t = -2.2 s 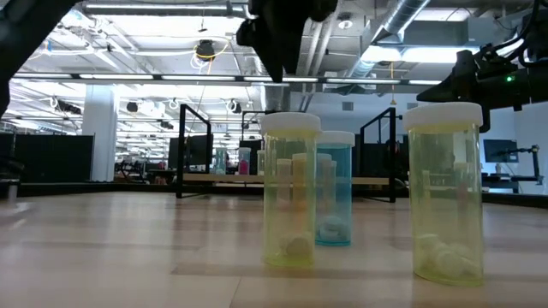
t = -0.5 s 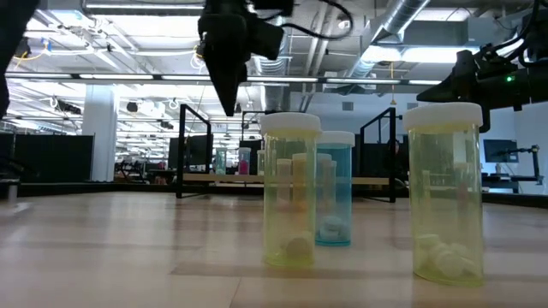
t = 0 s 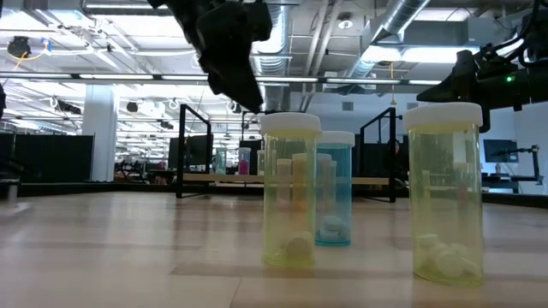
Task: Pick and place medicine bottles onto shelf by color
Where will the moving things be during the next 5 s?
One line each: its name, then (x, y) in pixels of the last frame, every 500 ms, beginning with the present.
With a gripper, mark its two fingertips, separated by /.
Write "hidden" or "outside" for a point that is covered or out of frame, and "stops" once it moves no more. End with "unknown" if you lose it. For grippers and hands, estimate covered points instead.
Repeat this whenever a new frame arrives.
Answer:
robot's left gripper: (260, 113)/(262, 106) (280, 146)/(281, 143) (283, 156)/(285, 154) (284, 154)/(288, 153) (278, 163)/(282, 164) (284, 177)/(287, 180) (284, 182)/(286, 187) (284, 180)/(288, 183) (282, 156)/(286, 156) (286, 152)/(290, 150) (281, 155)/(288, 151)

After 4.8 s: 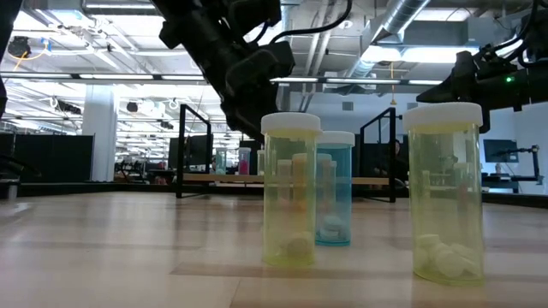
light pink pill bottle: (284, 182) (284, 182) (284, 182) (284, 181) (278, 173) (251, 157) (232, 148) (229, 141) (226, 136) (216, 143) (211, 150)
wooden shelf with black frame: (286, 163) (286, 163) (286, 163) (286, 163) (286, 163) (284, 163) (274, 163) stops
light blue pill bottle: (221, 161) (221, 161) (221, 161) (221, 161) (221, 161) (219, 161) (211, 161) stops
magenta pill bottle: (244, 161) (244, 161) (244, 161) (244, 161) (244, 161) (242, 161) (234, 161) stops
robot's left gripper: (284, 153)/(289, 150) (279, 162)/(287, 160) (283, 178)/(289, 180) (283, 178)/(287, 179) (282, 164)/(286, 164) (247, 145)/(251, 145) (224, 145)/(231, 145) (236, 135)/(245, 133) (221, 133)/(231, 132) (206, 141)/(217, 141) (206, 147)/(217, 148)

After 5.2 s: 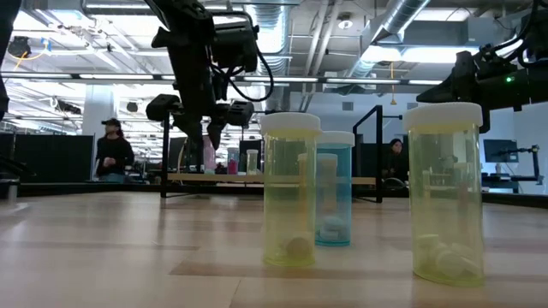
robot's left gripper: (204, 147)/(215, 149) (204, 147)/(214, 149) (207, 147)/(217, 149) (209, 148)/(219, 149) (209, 149)/(220, 150) (208, 149)/(220, 150) (205, 149)/(223, 151) (203, 153)/(225, 154) (205, 135)/(228, 136) (208, 124)/(227, 127) (211, 130)/(225, 132)

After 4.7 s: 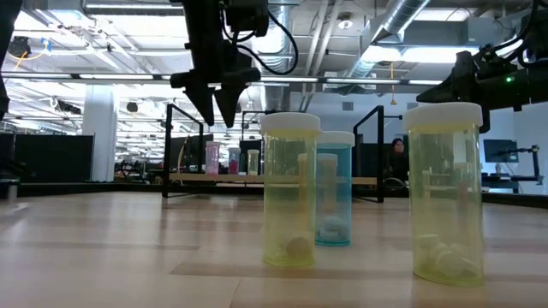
light pink pill bottle: (212, 158) (212, 158) (212, 158) (212, 158) (212, 158) (210, 158) (208, 158) (206, 158) (205, 158) (205, 158) (200, 158)
wooden shelf with black frame: (273, 163) (273, 163) (273, 163) (273, 163) (273, 163) (272, 163) (271, 163) (270, 163) (268, 163) (265, 163) (261, 163)
robot's left gripper: (213, 126)/(229, 129) (210, 131)/(222, 134) (210, 136)/(219, 138) (211, 142)/(220, 145) (211, 151)/(220, 155) (211, 152)/(220, 156) (211, 153)/(218, 156) (210, 152)/(216, 155) (210, 151)/(216, 154) (214, 152)/(221, 155) (201, 150)/(212, 155)

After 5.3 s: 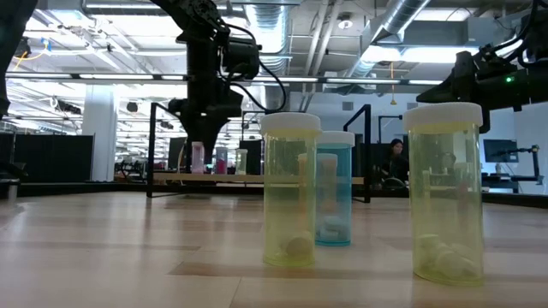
robot's left gripper: (197, 151)/(207, 155) (196, 151)/(203, 154) (196, 150)/(202, 153) (203, 152)/(208, 154) (205, 152)/(211, 154) (203, 151)/(213, 154) (208, 130)/(218, 133) (225, 105)/(239, 102) (245, 81)/(257, 69) (227, 33)/(227, 9) (275, 4)/outside

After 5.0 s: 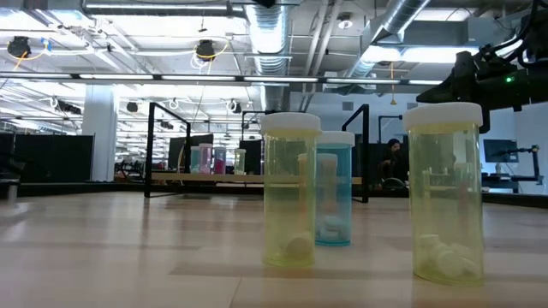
orange pill bottle: (307, 182) (307, 182) (307, 182) (307, 182) (307, 182) (307, 182) (307, 182) (307, 182) (307, 182) (302, 155) (298, 132)
robot's left gripper: (275, 4)/outside (305, 70)/(315, 54) (315, 78)/(328, 68) (319, 120)/(344, 116) (311, 136)/(344, 136) (302, 152)/(344, 150) (297, 170)/(336, 176) (302, 179)/(328, 182) (309, 178)/(324, 179) (305, 166)/(321, 167) (293, 130)/(307, 130)

